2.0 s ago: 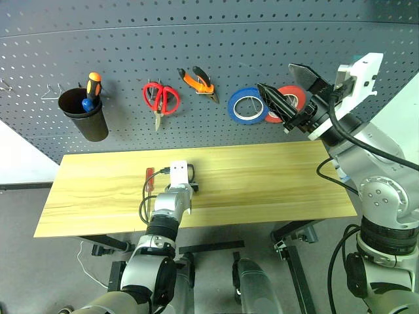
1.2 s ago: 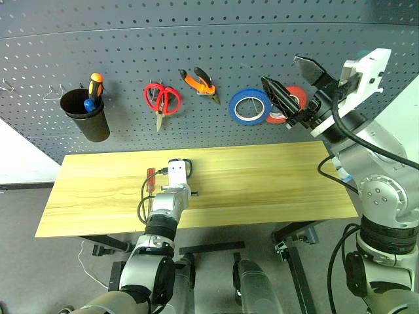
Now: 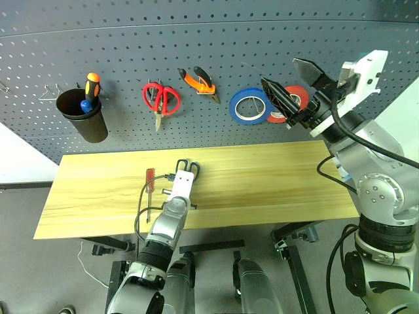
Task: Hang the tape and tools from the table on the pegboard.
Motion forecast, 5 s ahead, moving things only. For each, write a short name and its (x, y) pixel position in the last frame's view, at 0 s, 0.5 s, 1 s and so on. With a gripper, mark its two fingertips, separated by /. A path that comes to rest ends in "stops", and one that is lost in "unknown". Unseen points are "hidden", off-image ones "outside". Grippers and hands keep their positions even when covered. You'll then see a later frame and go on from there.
blue-handled scissors: (185, 179) (185, 166) (188, 148) (185, 133) (166, 124) (169, 120) (169, 118) (168, 115) stops
left gripper: (180, 190)/(185, 192) (180, 179)/(185, 180) (180, 159)/(185, 161) (176, 142)/(181, 144) (157, 135)/(162, 136) (161, 132)/(166, 133) (162, 129)/(167, 130) (163, 126)/(167, 127) (163, 124)/(168, 124) (157, 128)/(173, 131) (147, 147)/(176, 151)
right gripper: (261, 78)/(293, 58) (281, 100)/(301, 76) (289, 113)/(308, 85) (289, 114)/(308, 87) (289, 113)/(308, 86) (288, 113)/(307, 86) (288, 112)/(308, 85) (289, 111)/(309, 84) (289, 110)/(310, 84) (285, 116)/(305, 90) (285, 116)/(305, 90)

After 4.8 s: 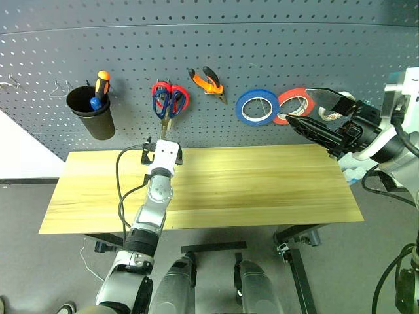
red-handled screwdriver: hidden hidden (156, 189) (156, 189) (156, 189) hidden hidden hidden (164, 181) (175, 152) (180, 120)
left gripper: (150, 137)/(179, 142) (142, 162)/(170, 164) (138, 180)/(165, 179) (139, 183)/(164, 181) (142, 183)/(163, 181) (147, 184)/(160, 183) (152, 186)/(156, 186) (156, 186)/(161, 187) (162, 181)/(167, 183) (172, 153)/(177, 155) (175, 121)/(183, 124)
right gripper: (285, 116)/(305, 90) (285, 116)/(305, 90) (284, 120)/(304, 94) (283, 122)/(304, 97) (284, 121)/(304, 97) (284, 121)/(304, 96) (284, 120)/(304, 96) (284, 122)/(303, 96) (288, 122)/(305, 94) (296, 114)/(311, 84) (299, 110)/(314, 80)

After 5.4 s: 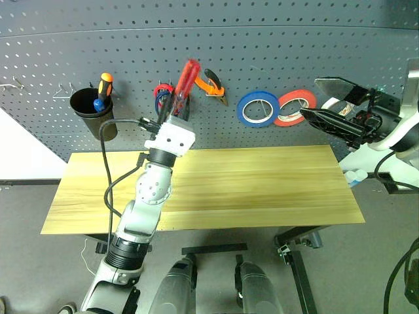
blue-handled scissors: (168, 116) (169, 115) (169, 115) (168, 115) (167, 116) (162, 117) (162, 117) (162, 117) (162, 117) (154, 121) (140, 125)
red-handled screwdriver: (181, 92) (144, 58) (109, 37) (84, 36) (79, 53) (85, 65) (93, 98) (92, 99) hidden (79, 106) (64, 113)
left gripper: (173, 94)/(185, 97) (134, 58)/(150, 62) (98, 35)/(116, 40) (72, 31)/(91, 37) (69, 51)/(86, 54) (68, 54)/(91, 56) (52, 49)/(100, 53) (54, 22)/(111, 32) (74, 4)/(132, 22) (127, 14)/(173, 35) (173, 60)/(207, 82)
right gripper: (300, 109)/(314, 80) (300, 105)/(313, 75) (298, 105)/(311, 75) (299, 106)/(313, 77) (301, 106)/(316, 78) (304, 106)/(319, 79) (304, 107)/(319, 80) (304, 110)/(319, 83) (307, 111)/(323, 83) (317, 111)/(336, 80) (322, 120)/(342, 90)

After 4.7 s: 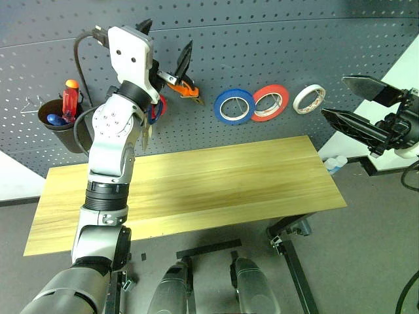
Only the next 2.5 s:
blue-handled scissors: (146, 124) (137, 126) (140, 124) (155, 122) (168, 123) (171, 124)
red-handled screwdriver: (69, 110) (60, 114) (63, 113) (85, 109) (103, 108) (108, 109)
left gripper: (151, 19)/(192, 39) (188, 88)/(217, 110) (185, 142)/(206, 160) (166, 169)/(187, 180) (143, 196)/(166, 203) (134, 214)/(157, 218)
right gripper: (321, 110)/(341, 78) (322, 128)/(343, 97) (306, 155)/(323, 130) (288, 176)/(304, 156) (288, 201)/(306, 187) (298, 215)/(318, 205)

